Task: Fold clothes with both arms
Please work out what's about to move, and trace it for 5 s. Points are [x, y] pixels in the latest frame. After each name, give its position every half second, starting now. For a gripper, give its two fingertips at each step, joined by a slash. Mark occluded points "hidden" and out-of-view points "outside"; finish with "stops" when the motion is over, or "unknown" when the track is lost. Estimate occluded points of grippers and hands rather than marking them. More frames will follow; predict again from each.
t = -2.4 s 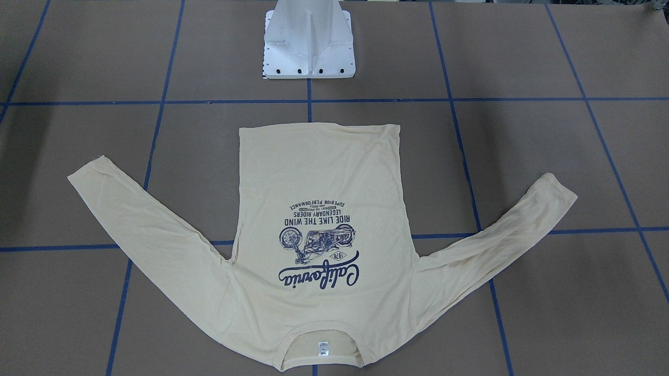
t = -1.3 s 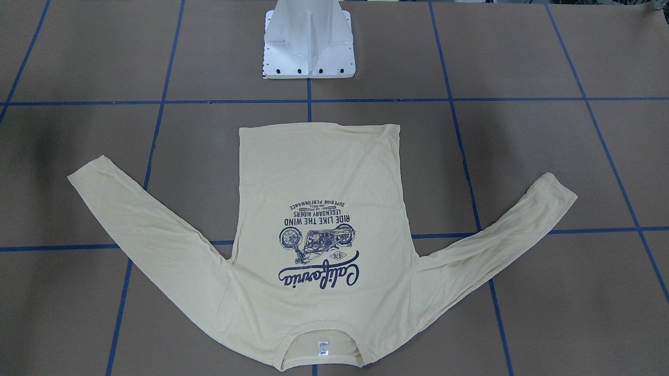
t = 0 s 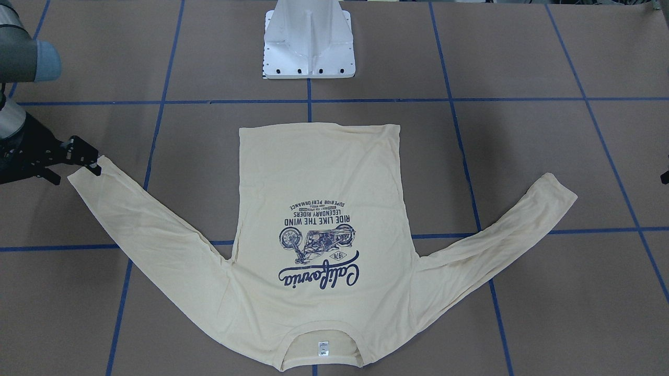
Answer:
cream long-sleeve printed shirt: [315, 248] [315, 248] [315, 248] [315, 248] [315, 248] [315, 248] [316, 248] [317, 248] [320, 249] [326, 250] [333, 250]
robot's right gripper: [100, 174]/[62, 182] [105, 170]/[67, 175] [101, 171]/[64, 175] [106, 169]/[70, 172] [104, 168]/[68, 171] [102, 169]/[75, 171] [98, 171]/[90, 172] [99, 174]/[98, 174] [135, 190]/[135, 190] [197, 192]/[196, 192] [279, 206]/[278, 207]

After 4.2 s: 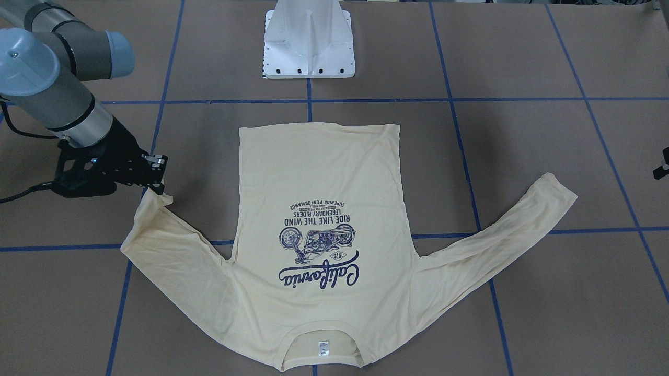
cream long-sleeve printed shirt: [322, 250] [329, 250] [335, 250] stops
robot's left gripper: outside/[653, 177] outside/[654, 177] outside/[654, 178] outside/[653, 181] outside/[654, 184] outside/[656, 193] outside/[656, 195] outside/[638, 205] [622, 203]/[583, 200] [589, 188]/[556, 188] [590, 191]/[557, 192]
robot's right gripper: [159, 192]/[158, 192] [223, 194]/[222, 195] [309, 219]/[308, 220] [340, 240]/[339, 240] [357, 246]/[356, 246] [381, 252]/[376, 254] [409, 241]/[368, 254] [389, 228]/[344, 237] [303, 225]/[257, 229] [212, 199]/[164, 204] [177, 186]/[128, 192]

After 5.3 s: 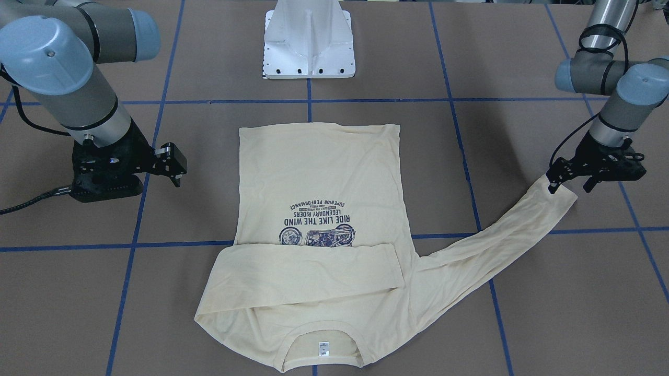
cream long-sleeve printed shirt: [338, 250] [338, 250] [338, 250] [338, 250] [337, 250] [335, 250] [331, 251] [327, 251] [322, 252] stops
robot's left gripper: [583, 190]/[550, 191] [575, 190]/[545, 190] [570, 190]/[544, 190] [562, 192]/[549, 192] [556, 190]/[551, 190] [542, 182]/[541, 182] [521, 203]/[520, 203] [483, 202]/[483, 202] [396, 203]/[395, 203] [312, 203]/[311, 203] [299, 235]/[299, 235]
robot's right gripper: [177, 184]/[128, 190] [176, 184]/[128, 191] [177, 184]/[129, 191] [178, 183]/[129, 190] [178, 183]/[129, 190] [175, 184]/[126, 190] [144, 186]/[95, 189] [104, 188]/[53, 191] [79, 190]/[26, 194] stops

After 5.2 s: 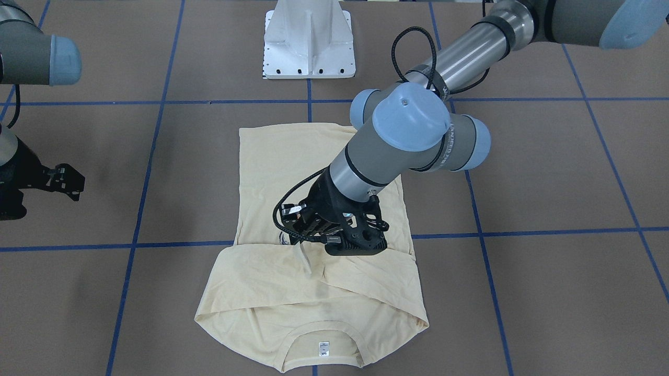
robot's left gripper: [295, 241]/[294, 241] [258, 226]/[257, 226] [253, 214]/[234, 210] [280, 213]/[241, 204] [342, 184]/[304, 176] [394, 160]/[358, 152] [425, 153]/[391, 149] stops
robot's right gripper: [76, 197]/[24, 199] [78, 201]/[26, 203] [79, 202]/[27, 205] [93, 196]/[44, 200] [151, 188]/[109, 190] [213, 159]/[178, 161] [255, 135]/[222, 136] [265, 130]/[232, 131] [262, 131]/[230, 132] [260, 135]/[229, 135] [257, 138]/[231, 137]

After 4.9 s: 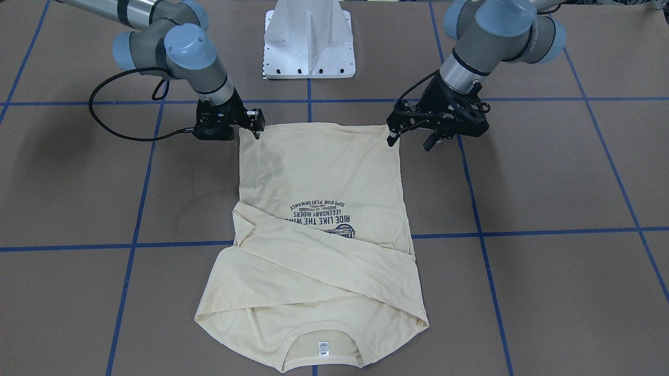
robot's left gripper: [423, 150]/[390, 145] [423, 150]/[390, 145] [423, 149]/[390, 145] [423, 149]/[390, 144] [423, 148]/[389, 144] [413, 143]/[380, 141] [404, 135]/[371, 135] [403, 132]/[373, 132] [405, 131]/[375, 131] stops
robot's right gripper: [258, 137]/[231, 137] [254, 139]/[234, 138] [253, 139]/[236, 138] [248, 138]/[240, 138] stops

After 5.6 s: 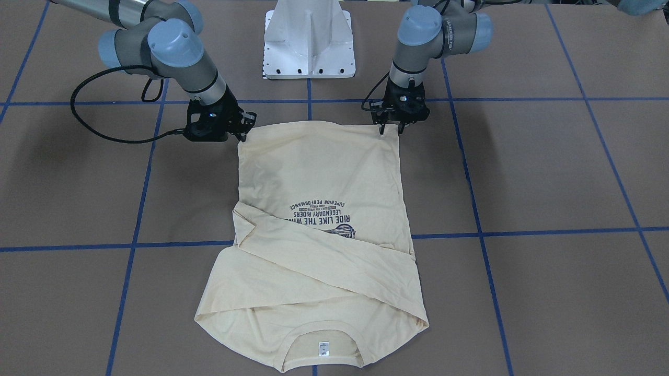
cream long-sleeve printed shirt: [317, 252] [317, 252] [317, 252] [317, 251] [317, 249] [315, 237] [314, 224] [311, 211] [308, 196] [308, 209] [309, 219]
robot's left gripper: [399, 132]/[381, 132] [402, 132]/[384, 132] [401, 132]/[387, 132] [398, 131]/[389, 131] [397, 127]/[396, 127] [396, 122]/[396, 122] [391, 111]/[390, 111] [383, 83]/[382, 83] [381, 82]/[380, 82] [394, 105]/[393, 105] [405, 141]/[405, 141]
robot's right gripper: [243, 140]/[243, 140] [243, 140]/[243, 140] [242, 141]/[242, 141] [242, 141]/[241, 141] [240, 142]/[240, 142] [239, 138]/[239, 138] [227, 119]/[227, 119] [221, 90]/[221, 90] [223, 90]/[223, 90] [222, 123]/[222, 123] [213, 148]/[213, 148]

